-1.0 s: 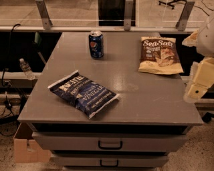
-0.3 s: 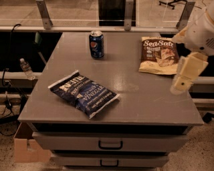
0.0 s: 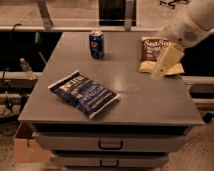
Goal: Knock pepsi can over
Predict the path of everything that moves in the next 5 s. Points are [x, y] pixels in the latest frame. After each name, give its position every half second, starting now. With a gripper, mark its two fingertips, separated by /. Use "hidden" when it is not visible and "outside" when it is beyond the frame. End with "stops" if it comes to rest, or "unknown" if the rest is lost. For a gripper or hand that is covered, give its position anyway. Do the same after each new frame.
blue pepsi can: [96, 45] [96, 45] [96, 45] [96, 45] [96, 45] [96, 45] [96, 45] [98, 41] [100, 36] [103, 34] [106, 38]
robot gripper: [154, 78]/[158, 34] [133, 62]/[143, 27] [122, 54]/[134, 23] [114, 52]/[129, 26] [105, 50]/[124, 29] [95, 49]/[111, 33] [87, 50]/[98, 39] [90, 47]/[97, 37] [93, 43]/[97, 35] [98, 43]/[101, 34] [103, 48]/[106, 39]

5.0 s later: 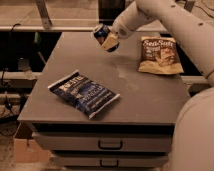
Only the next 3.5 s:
blue pepsi can: [106, 38] [107, 42] [105, 45] [102, 48] [98, 51] [98, 49] stops
robot gripper: [103, 48]/[106, 39] [106, 52]/[108, 42] [107, 56]/[109, 43] [106, 61]/[109, 41] [106, 65]/[110, 40] [109, 63]/[114, 36] [115, 58]/[124, 29] [121, 55]/[133, 24]

